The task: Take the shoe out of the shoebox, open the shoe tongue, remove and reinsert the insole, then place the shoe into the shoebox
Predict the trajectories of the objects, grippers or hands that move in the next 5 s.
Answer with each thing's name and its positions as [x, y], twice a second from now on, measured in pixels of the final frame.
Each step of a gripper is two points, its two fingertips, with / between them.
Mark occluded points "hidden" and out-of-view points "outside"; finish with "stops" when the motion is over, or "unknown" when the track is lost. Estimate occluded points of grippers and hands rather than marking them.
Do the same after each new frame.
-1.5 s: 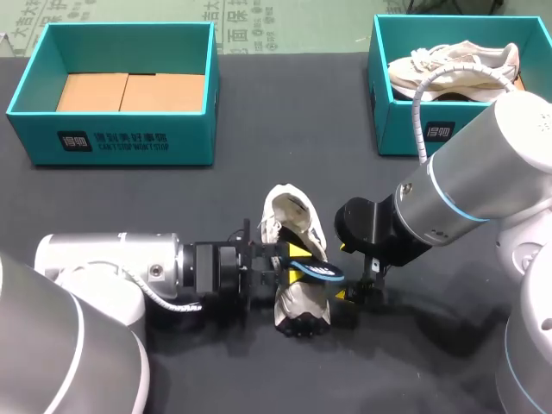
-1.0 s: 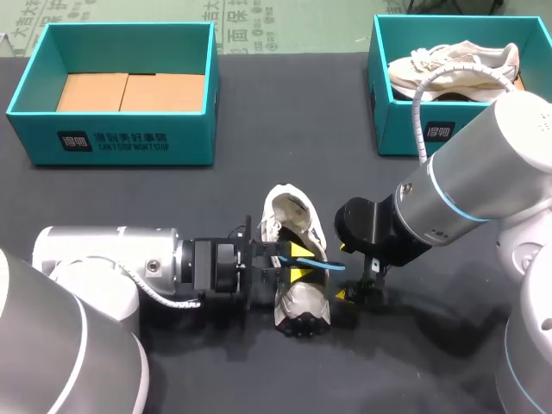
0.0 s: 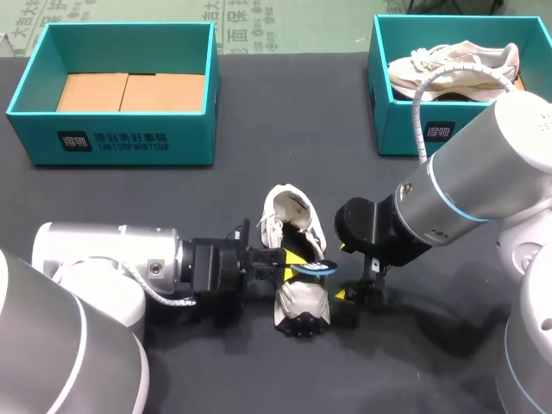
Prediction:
robot's left gripper: [305, 263]/[305, 265] [305, 263]/[305, 265] [310, 256]/[309, 269] [316, 265]/[315, 268] [310, 264]/[309, 266] [311, 258]/[309, 266] [312, 253]/[311, 272] [313, 266]/[313, 269] [305, 265]/[304, 268] [309, 263]/[309, 265] [311, 256]/[309, 270]

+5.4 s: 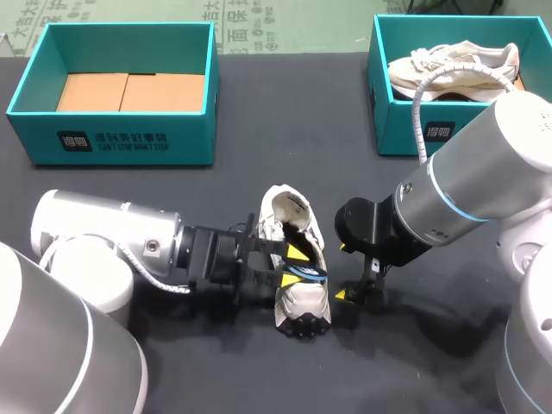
robot's left gripper: [307, 260]/[305, 275] [304, 269]/[303, 272] [307, 265]/[306, 268] [308, 264]/[304, 278] [304, 270]/[304, 272] [306, 265]/[305, 269] [307, 262]/[302, 277] [297, 261]/[290, 278] [277, 259]/[267, 278] [258, 252]/[244, 270] [250, 238]/[233, 254]
robot's right gripper: [341, 297]/[346, 253] [341, 297]/[346, 253] [341, 297]/[346, 253] [341, 297]/[346, 253] [341, 297]/[346, 253] [341, 297]/[346, 253] [341, 297]/[346, 253] [341, 297]/[346, 253] [341, 297]/[346, 253] [366, 295]/[369, 251] [403, 294]/[406, 251]

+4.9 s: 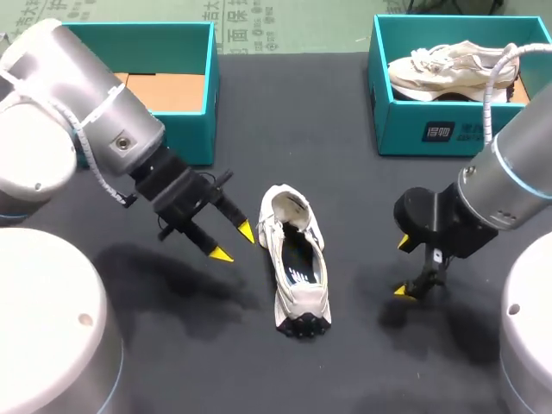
robot's left gripper: [251, 241]/[234, 257] [258, 215]/[239, 226] [273, 207]/[260, 211] [278, 209]/[278, 209] [284, 227]/[283, 227] [292, 238]/[291, 238] [297, 247]/[297, 247] [302, 279]/[302, 279] [296, 300]/[296, 300] [302, 294]/[302, 294] [304, 298]/[304, 298]
robot's right gripper: [399, 295]/[403, 252] [409, 293]/[412, 249] [421, 292]/[425, 250] [452, 293]/[459, 252] stops

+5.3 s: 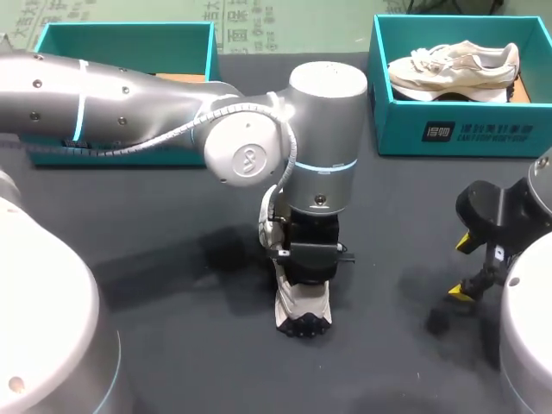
robot's left gripper: [305, 302]/[305, 302] [303, 289]/[303, 289] [304, 300]/[304, 300] [307, 286]/[307, 286] [302, 276]/[302, 276] [299, 268]/[299, 268] [301, 263]/[288, 265] [318, 266]/[271, 270] [319, 263]/[271, 265] [318, 242]/[270, 246] [313, 222]/[265, 227]

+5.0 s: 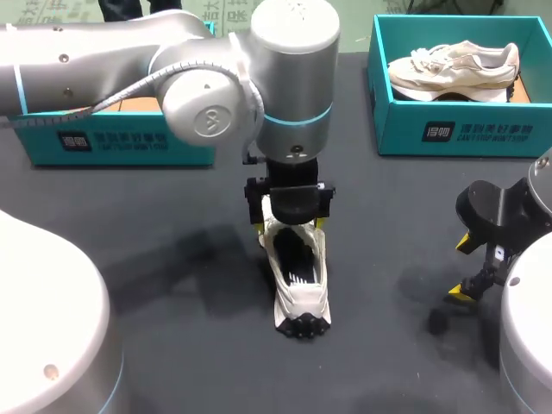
robot's left gripper: [313, 222]/[265, 227] [301, 197]/[253, 204] [298, 179]/[253, 185] [296, 186]/[277, 188] [303, 216]/[284, 217] [303, 235]/[288, 236] [299, 242]/[285, 243] [307, 246]/[293, 247] [298, 244]/[268, 251] [312, 240]/[262, 255] [308, 267]/[272, 302]

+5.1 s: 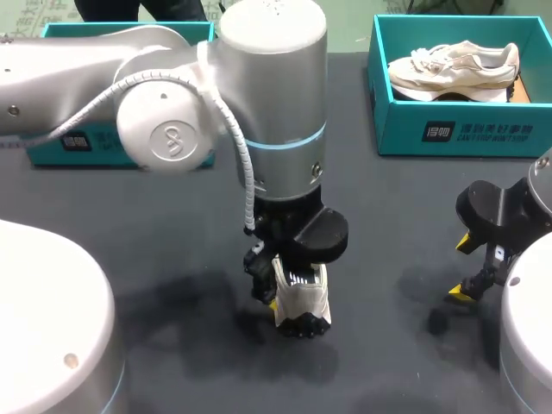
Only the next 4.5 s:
white sneaker: [295, 257] [295, 257] [295, 257] [295, 257] [295, 257] [295, 257] [293, 254] [292, 239] [282, 208] [279, 185]
robot's left gripper: [304, 265]/[273, 304] [300, 256]/[295, 305] [304, 267]/[305, 313] [308, 283]/[314, 328] [308, 292]/[316, 337] [307, 304]/[312, 328] [307, 312]/[309, 320] [305, 298]/[305, 306] [286, 253]/[286, 261] [287, 244]/[288, 252]

